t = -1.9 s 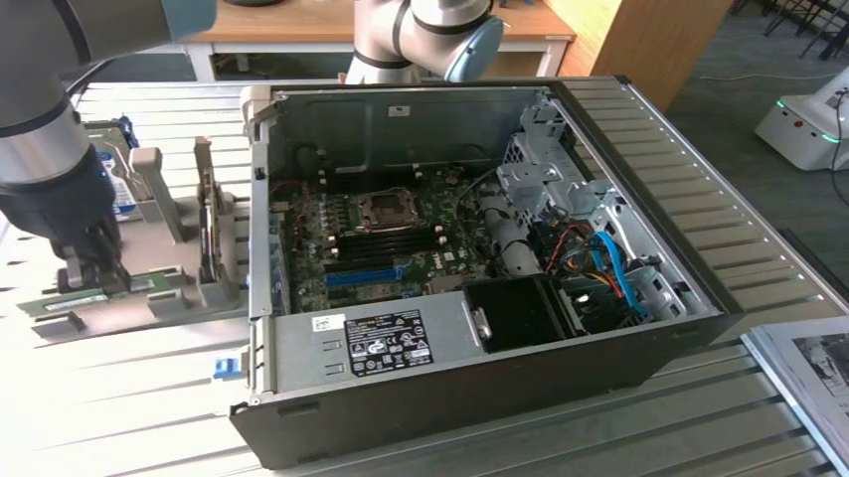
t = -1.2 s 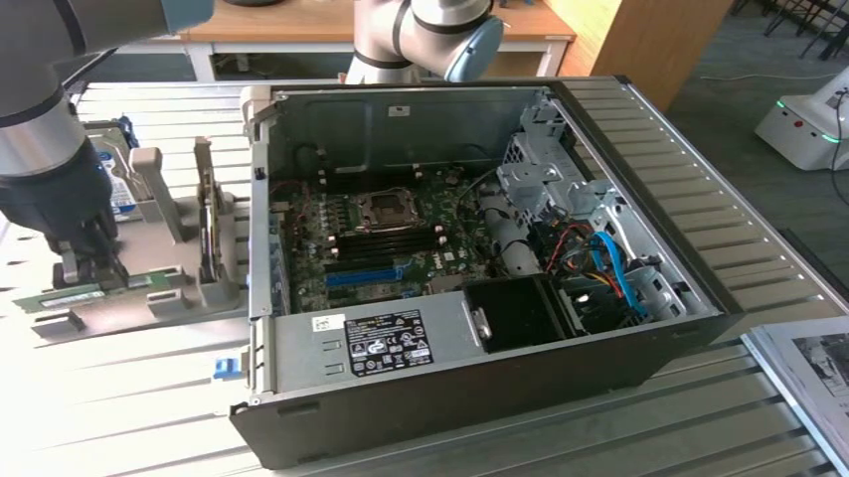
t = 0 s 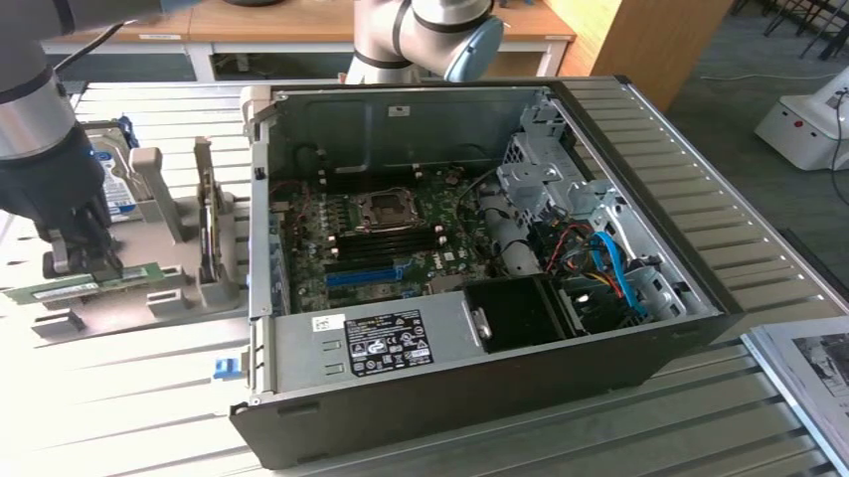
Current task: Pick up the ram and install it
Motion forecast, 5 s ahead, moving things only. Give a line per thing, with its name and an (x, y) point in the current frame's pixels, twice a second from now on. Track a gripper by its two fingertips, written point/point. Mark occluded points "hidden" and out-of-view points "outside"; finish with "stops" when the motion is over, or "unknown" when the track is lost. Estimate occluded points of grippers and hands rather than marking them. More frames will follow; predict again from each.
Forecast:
green RAM stick: (82, 282) (79, 278) (75, 273) (71, 268) (67, 262) (63, 256) (58, 249) (54, 244) (50, 237) (45, 231) (41, 224)
robot gripper: (106, 280)/(109, 273) (103, 275)/(105, 269) (99, 271)/(102, 264) (95, 265)/(98, 259) (91, 260)/(94, 253) (87, 254)/(90, 247) (82, 246)/(85, 240) (78, 241)/(81, 234) (74, 235)/(76, 228) (69, 228)/(72, 221) (64, 221)/(67, 215)

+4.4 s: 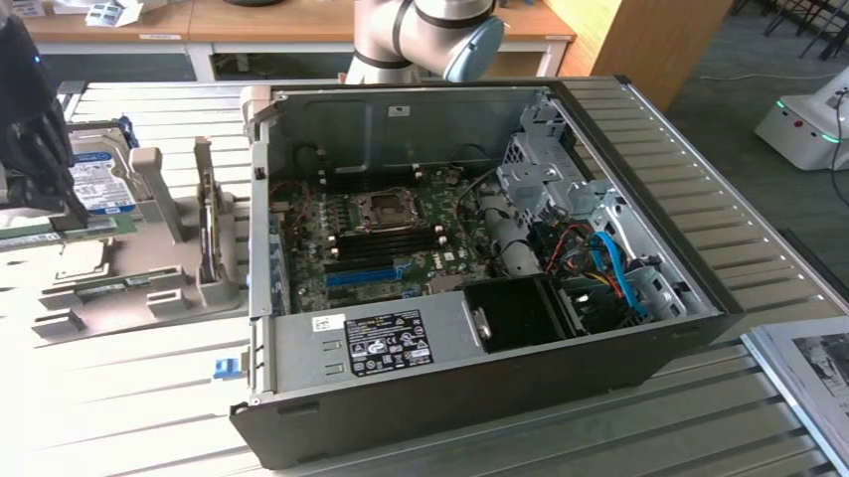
green RAM stick: (46, 232) (42, 225) (37, 219) (32, 212) (29, 207) (24, 200) (19, 193) (15, 187) stops
robot gripper: (70, 229)/(73, 223) (65, 223)/(68, 216) (60, 216)/(63, 209) (55, 210)/(57, 203) (50, 204)/(53, 197) (45, 197)/(48, 191) (40, 190)/(43, 184) (35, 184)/(38, 177) stops

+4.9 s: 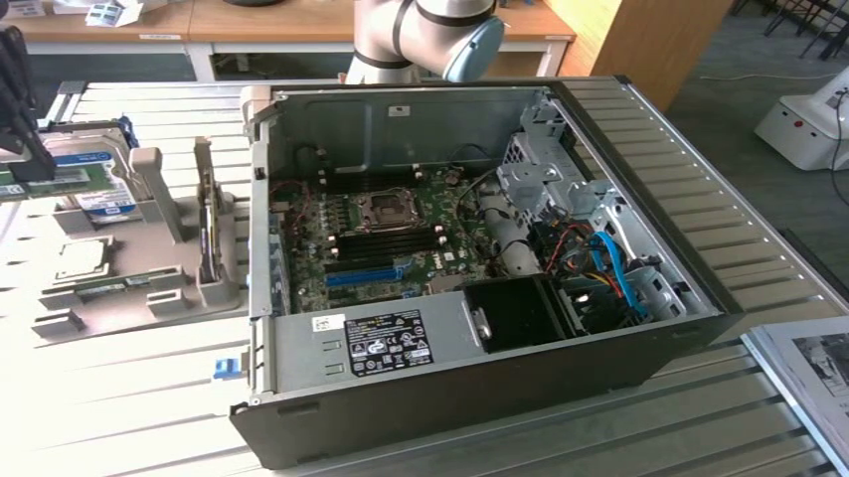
green RAM stick: (13, 184) (26, 184) (38, 184) (51, 183) (64, 183) (77, 182) (90, 181) (103, 180) (120, 179) (137, 178) (155, 176)
robot gripper: (33, 180)/(36, 174) (46, 180)/(48, 173) (58, 179)/(61, 172) (71, 178)/(74, 172) (84, 178)/(86, 171) (102, 177)/(105, 170) (119, 176)/(122, 169) (134, 175)/(135, 168) (152, 174)/(153, 167) (170, 172)/(171, 166) (188, 171)/(189, 164)

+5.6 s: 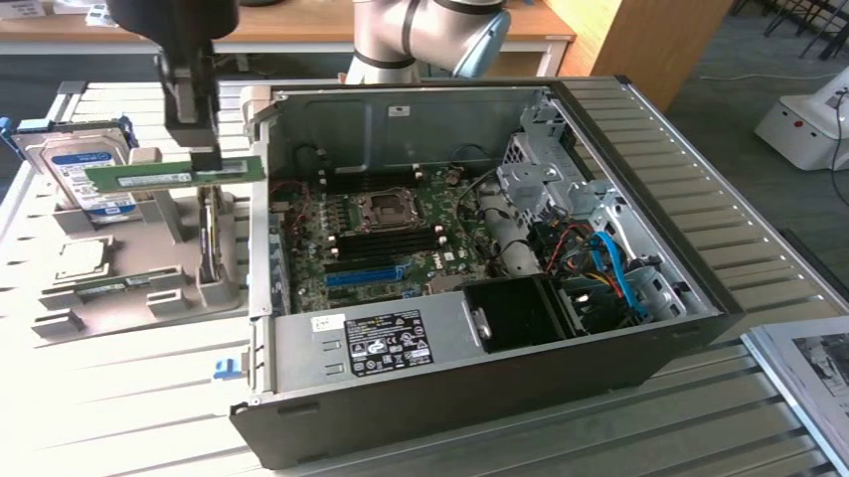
green RAM stick: (176, 174) (192, 173) (208, 172) (224, 171) (225, 171) (226, 171) (227, 171) (233, 170) (243, 169) (257, 169) (274, 168)
robot gripper: (207, 170)/(208, 163) (224, 169)/(225, 162) (240, 168)/(241, 161) (256, 167)/(257, 160) (257, 167)/(258, 160) (257, 167)/(259, 160) (257, 167)/(259, 160) (263, 166)/(264, 160) (273, 165)/(275, 159) (288, 165)/(289, 158) (305, 164)/(306, 157)

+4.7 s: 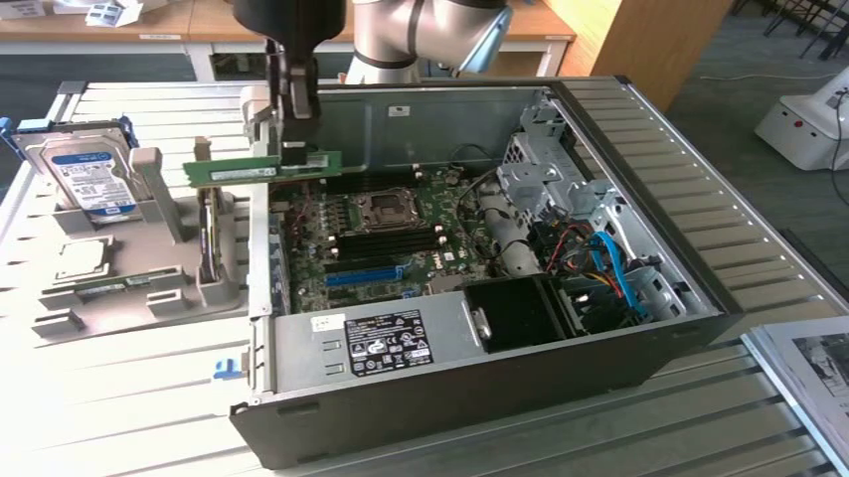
green RAM stick: (263, 168) (281, 167) (300, 166) (319, 165) (337, 164) (348, 164) (356, 163) (364, 162) (373, 162) stops
robot gripper: (293, 164)/(295, 158) (312, 163)/(313, 157) (332, 162)/(332, 156) (351, 160)/(350, 155) (370, 159)/(369, 154) (381, 159)/(379, 153) (389, 158)/(387, 153) (397, 158)/(395, 153) (405, 158)/(403, 152) stops

